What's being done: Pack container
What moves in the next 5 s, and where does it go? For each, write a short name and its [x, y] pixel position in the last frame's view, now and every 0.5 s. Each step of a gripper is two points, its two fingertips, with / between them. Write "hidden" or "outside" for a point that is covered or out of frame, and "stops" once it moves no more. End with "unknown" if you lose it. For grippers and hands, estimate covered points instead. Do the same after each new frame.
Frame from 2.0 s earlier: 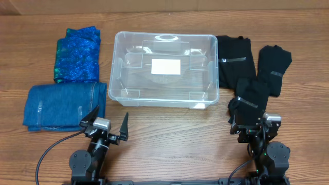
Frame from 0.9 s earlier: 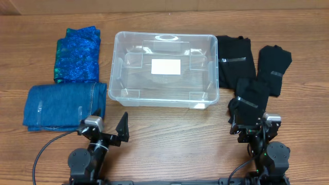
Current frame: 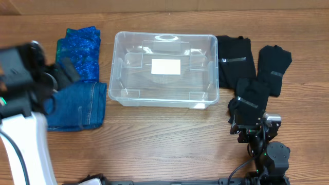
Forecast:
folded blue jeans: [65, 106] [65, 106] [66, 106] [68, 105] [66, 90] [97, 48] [161, 53] [175, 76] [165, 80] stops
robot's left gripper: [43, 84]/[70, 67] [16, 123]/[28, 97] [27, 124]/[37, 102] [41, 107]/[41, 105] [28, 83]/[29, 80] [72, 42]/[74, 39] [146, 42]/[148, 39] [152, 62]/[157, 57] [79, 55]/[101, 37] [60, 79]/[76, 63] [72, 73]/[77, 68]

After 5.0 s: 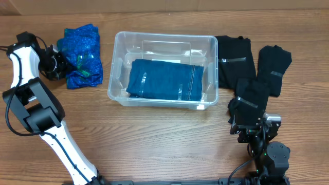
blue sequin garment: [82, 57] [89, 63] [120, 35] [135, 57] [147, 74] [142, 73] stops
robot's left gripper: [72, 73]/[77, 68] [80, 72]/[81, 72] [119, 41]/[120, 41] [156, 53]/[157, 53] [151, 64]/[153, 64] [117, 77]/[142, 73] [156, 70]/[164, 69] [150, 71]/[169, 71] [66, 44]/[101, 30] [32, 48]/[71, 35] [32, 49]/[72, 35]
robot's right gripper: [236, 111]/[262, 112] [236, 111]/[262, 112] [236, 111]/[262, 112] [236, 111]/[262, 112] [236, 111]/[262, 112] [236, 111]/[262, 112] [236, 111]/[262, 112] [236, 111]/[262, 112] [232, 111]/[257, 109] [230, 109]/[252, 109] [248, 86]/[266, 100]

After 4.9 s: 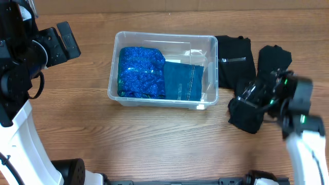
small black taped garment: [249, 105] [249, 105] [243, 108] [217, 89] [176, 67] [177, 76] [177, 76] [177, 76] [177, 76] [177, 76] hidden
wide black taped garment: [235, 63] [235, 63] [235, 63] [235, 63] [235, 63] [235, 63] [235, 63] [235, 62] [233, 65] [214, 61] [189, 67]
robot's right gripper: [244, 86]/[265, 99] [252, 98]/[265, 113] [245, 105]/[246, 107] [246, 76]/[248, 77] [181, 66]/[183, 66] [192, 64]/[208, 66] [257, 50]/[274, 60] [240, 62]/[253, 69] [240, 69]/[242, 70] [244, 52]/[247, 52] [190, 57]/[192, 59]

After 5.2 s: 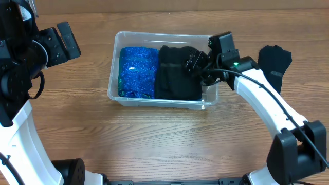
narrow black taped garment: [272, 70] [272, 70] [272, 70] [271, 72] [263, 72] [223, 49] [165, 67] [150, 78] stops
robot's right gripper: [185, 64]/[199, 74] [248, 47]/[266, 58] [286, 63]/[301, 80] [269, 69]/[275, 76] [270, 76]/[272, 78] [219, 52]/[221, 53] [150, 72]/[151, 72] [153, 75]/[169, 75] [176, 67]/[206, 59] [205, 67]/[237, 63] [250, 86]/[286, 82]

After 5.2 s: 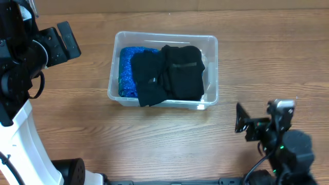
robot's left gripper: [33, 49]/[72, 35] [33, 48]/[72, 35] [33, 49]/[72, 35] [33, 48]/[72, 35] [26, 70]/[66, 55] [73, 89]/[106, 89] [94, 113]/[121, 115] [96, 113]/[123, 116] stops
robot's right gripper: [238, 107]/[268, 104] [230, 121]/[256, 118] [226, 124]/[251, 122] stops

